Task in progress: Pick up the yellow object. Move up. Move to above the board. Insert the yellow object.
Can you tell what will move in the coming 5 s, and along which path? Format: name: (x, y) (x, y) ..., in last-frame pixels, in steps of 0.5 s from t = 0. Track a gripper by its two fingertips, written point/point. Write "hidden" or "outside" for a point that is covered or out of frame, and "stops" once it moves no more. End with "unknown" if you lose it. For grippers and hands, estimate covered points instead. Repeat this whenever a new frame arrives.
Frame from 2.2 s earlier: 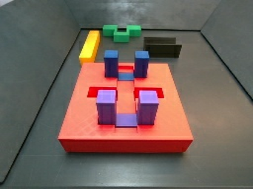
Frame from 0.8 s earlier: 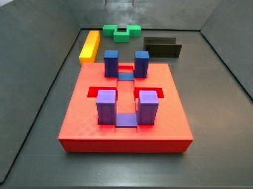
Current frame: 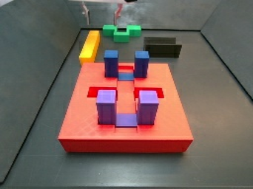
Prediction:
yellow bar: (90, 47) (90, 47) (90, 47) (90, 47) (90, 47) (91, 47) (92, 46) (91, 45) (91, 41) (87, 22) (82, 3)
gripper: (114, 23)/(89, 22) (107, 34)/(82, 33) (106, 39)/(82, 37) (105, 43)/(82, 42) (105, 47)/(82, 45) (98, 47)/(88, 46) (96, 47)/(86, 46) (98, 46)/(87, 45) (99, 45)/(88, 45) (97, 28)/(85, 28) outside

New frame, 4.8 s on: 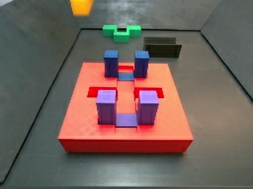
yellow bar: (82, 3) hidden hidden hidden hidden (149, 15) (145, 43) (134, 59) (136, 59) (133, 64) (131, 66)
gripper: outside outside outside outside outside (160, 3)/(136, 3) (151, 43)/(130, 44) (139, 51)/(118, 51) (144, 53)/(124, 52) (143, 57)/(123, 55) (142, 59)/(122, 57)

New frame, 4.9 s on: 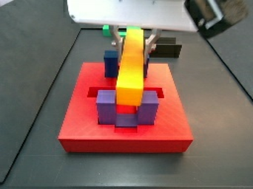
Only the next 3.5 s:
yellow bar: (132, 66) (128, 67) (127, 69) (124, 75) (127, 83) (129, 88) (126, 94) (126, 96)
gripper: (142, 60)/(123, 58) (138, 61)/(119, 60) (134, 62)/(116, 62) (131, 66)/(112, 66) (137, 76)/(119, 75) (136, 80)/(118, 79) (133, 85)/(116, 85) (133, 88)/(116, 87)

